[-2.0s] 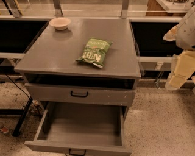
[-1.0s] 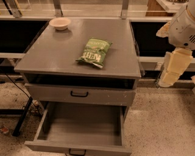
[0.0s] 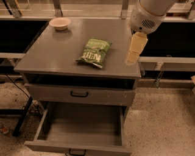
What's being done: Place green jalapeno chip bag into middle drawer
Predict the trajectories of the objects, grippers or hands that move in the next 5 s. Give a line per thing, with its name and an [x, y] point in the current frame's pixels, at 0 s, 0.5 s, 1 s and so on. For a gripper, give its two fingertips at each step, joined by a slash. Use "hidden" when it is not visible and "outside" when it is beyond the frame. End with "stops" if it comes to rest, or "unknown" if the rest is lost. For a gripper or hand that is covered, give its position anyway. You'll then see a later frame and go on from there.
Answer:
robot gripper with yellow fingers: [129, 64]/[129, 24] [125, 61]/[124, 24] [107, 53]/[107, 21] [106, 55]/[106, 23] [101, 59]/[102, 31] [99, 59]/[100, 31] [97, 61]/[98, 35] [96, 62]/[98, 39] [96, 61]/[98, 42] [96, 60]/[98, 46] [96, 59]/[97, 48]

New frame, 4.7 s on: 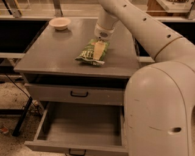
green jalapeno chip bag: [94, 52] [94, 52] [94, 52] [94, 51] [102, 49] [114, 46] [118, 45] [117, 52] [116, 63] [116, 73] [114, 82]
robot gripper with yellow fingers: [96, 59]/[97, 47] [96, 59]/[97, 49] [96, 59]/[97, 49] [96, 57]/[97, 47] [105, 56]/[106, 45] [118, 55]/[119, 41] [122, 55]/[122, 41] [121, 62]/[121, 47] [121, 73]/[121, 58] [121, 82]/[121, 69] [118, 91]/[119, 78]

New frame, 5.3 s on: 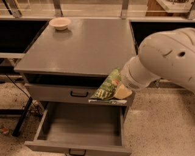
green jalapeno chip bag: [112, 88] [112, 94] [112, 97] [113, 106] [111, 109] [107, 118] [106, 120] [103, 119] [101, 119] [99, 120] [97, 123]
robot gripper with yellow fingers: [117, 97]/[118, 83] [117, 104]/[118, 90] [116, 107]/[117, 93] [117, 115]/[119, 102] [115, 119]/[117, 106] [111, 126]/[113, 115] [109, 128]/[111, 117] [106, 127]/[108, 116] [105, 126]/[107, 115] [102, 127]/[104, 117] [100, 130]/[103, 120]

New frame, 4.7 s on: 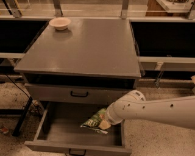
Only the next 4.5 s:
green jalapeno chip bag: [98, 121] [97, 125] [96, 126] [95, 127] [94, 127] [94, 129] [94, 132] stops
robot gripper with yellow fingers: [101, 128]/[104, 118] [100, 131]/[102, 121] [98, 132]/[101, 123] [97, 131]/[99, 123] [95, 131]/[97, 123] [95, 133]/[97, 125] [94, 135]/[97, 127] [95, 135]/[97, 127] stops

